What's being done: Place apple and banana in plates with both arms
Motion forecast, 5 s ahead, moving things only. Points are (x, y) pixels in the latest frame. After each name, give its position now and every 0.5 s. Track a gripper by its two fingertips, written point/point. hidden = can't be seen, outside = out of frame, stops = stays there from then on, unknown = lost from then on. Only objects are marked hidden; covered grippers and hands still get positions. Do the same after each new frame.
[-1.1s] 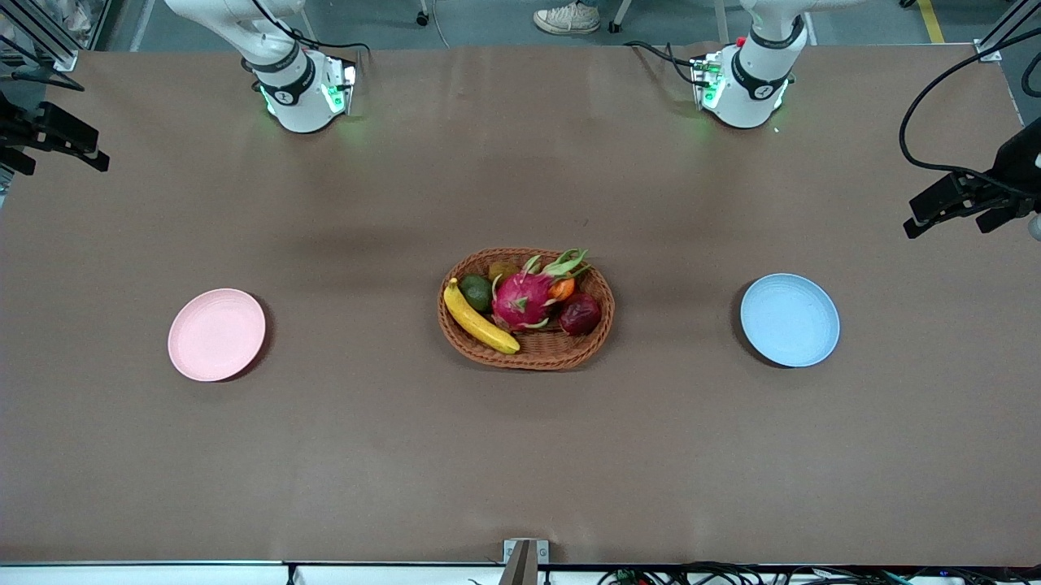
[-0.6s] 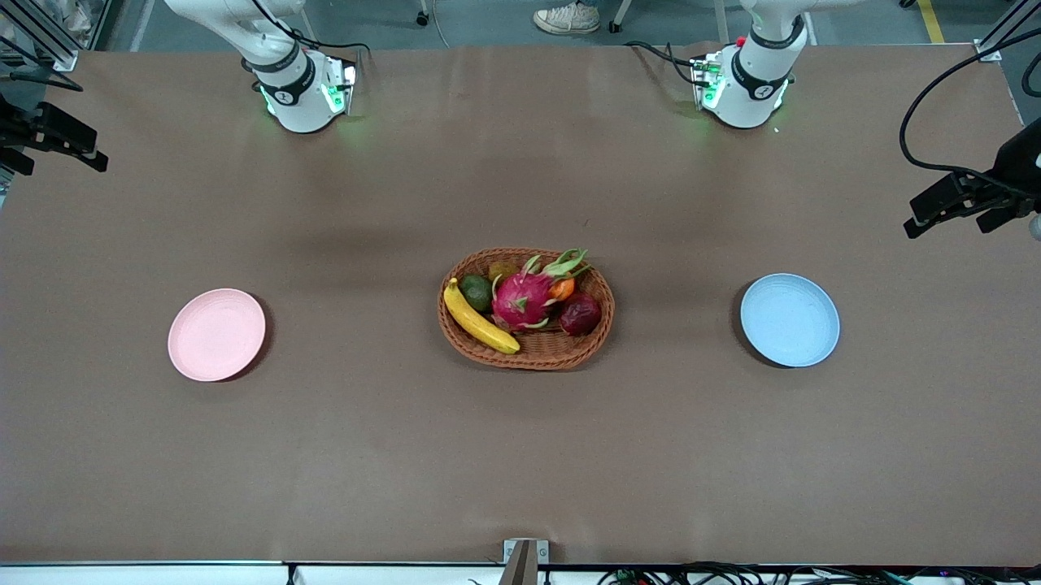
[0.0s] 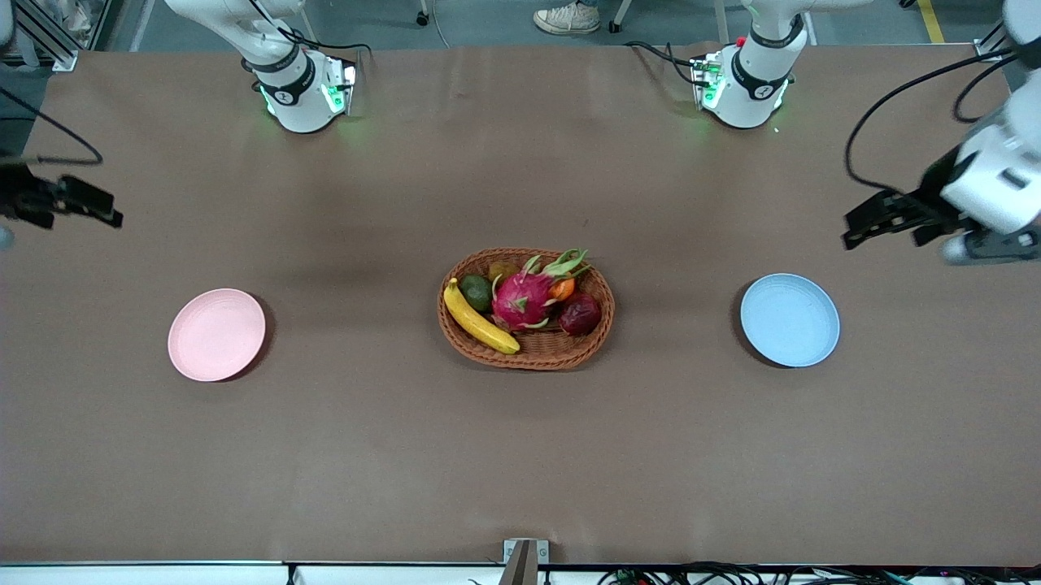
yellow banana: (477, 322) (477, 322) (477, 322) (477, 322) (476, 322) (475, 323) (475, 323) (469, 321) (416, 311) (305, 322) (226, 329)
dark red apple: (579, 315) (579, 315) (579, 315) (579, 315) hidden hidden hidden hidden hidden (669, 320) (742, 320)
robot's left gripper: (849, 243)/(915, 238) (713, 301)/(767, 286) (610, 340)/(653, 316) (564, 345)/(600, 318) (557, 334)/(592, 308) (566, 323)/(601, 296) (565, 321)/(600, 294) (559, 322)/(593, 297) (560, 320)/(590, 298) (602, 324)/(634, 297) (729, 327)/(764, 303)
robot's right gripper: (55, 222)/(119, 221) (156, 283)/(209, 285) (302, 284)/(347, 303) (399, 285)/(440, 303) (431, 289)/(466, 305) (441, 293)/(462, 302) (445, 294)/(460, 301) (440, 289)/(456, 295) (369, 286)/(386, 292) (240, 310)/(256, 311) (166, 321)/(181, 319)

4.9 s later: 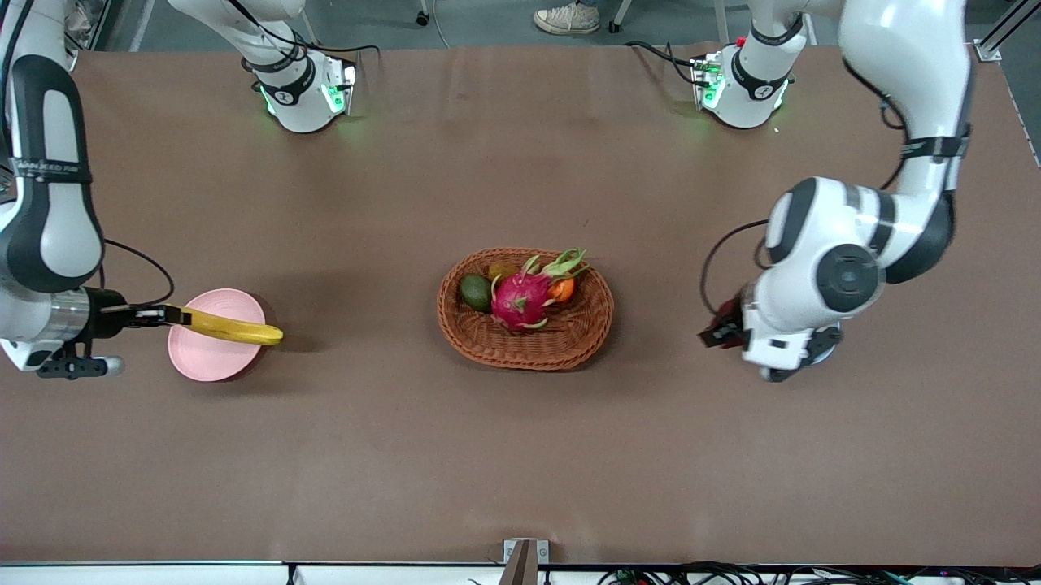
yellow banana: (229, 328) (200, 336) (202, 344) (200, 343) (199, 342) (205, 337) (213, 331) stops
dark red apple: (734, 318) (795, 327) (789, 322) (793, 330) (796, 338) stops
robot's left gripper: (712, 328)/(748, 303) (774, 328)/(808, 309) (769, 319)/(801, 302) (771, 319)/(803, 301) (795, 321)/(834, 301) (854, 294)/(907, 276) (891, 251)/(957, 245) (910, 231)/(980, 226) stops
robot's right gripper: (172, 320)/(188, 319) (142, 334)/(157, 330) (148, 342)/(161, 338) (158, 337)/(168, 335) (142, 346)/(172, 337) (125, 338)/(167, 334) (102, 276)/(158, 277) (68, 266)/(129, 268) (57, 255)/(120, 258) (52, 226)/(115, 229) (58, 195)/(120, 197)

